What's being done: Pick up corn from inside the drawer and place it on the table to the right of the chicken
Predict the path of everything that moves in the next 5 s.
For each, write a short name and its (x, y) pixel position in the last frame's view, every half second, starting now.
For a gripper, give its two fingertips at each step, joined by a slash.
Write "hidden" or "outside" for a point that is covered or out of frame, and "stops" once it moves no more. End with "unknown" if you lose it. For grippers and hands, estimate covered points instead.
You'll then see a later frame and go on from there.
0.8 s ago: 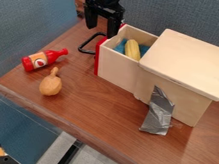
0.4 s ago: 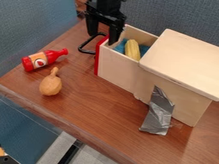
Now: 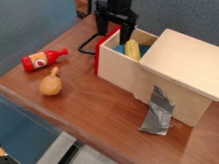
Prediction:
yellow corn cob: (133, 51) (133, 51) (133, 51) (133, 51) (132, 51) (129, 52) (132, 43) (128, 35) (115, 42) (101, 54) (88, 79)
black robot gripper: (102, 35)/(123, 44) (110, 36)/(132, 44) (115, 40)/(139, 46) (117, 48)/(142, 52) (118, 54)/(143, 56) (119, 54)/(137, 54) (123, 42)/(140, 42) (121, 33)/(137, 35) (109, 37)/(126, 42) (95, 49)/(112, 55) (83, 73)/(99, 80)

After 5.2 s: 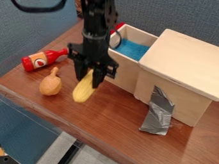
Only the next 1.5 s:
yellow corn cob: (85, 86) (81, 96) (80, 100) (80, 102)
black robot gripper: (80, 80)/(95, 88) (76, 90)/(91, 97) (73, 90)/(91, 99) (69, 86)/(93, 98)

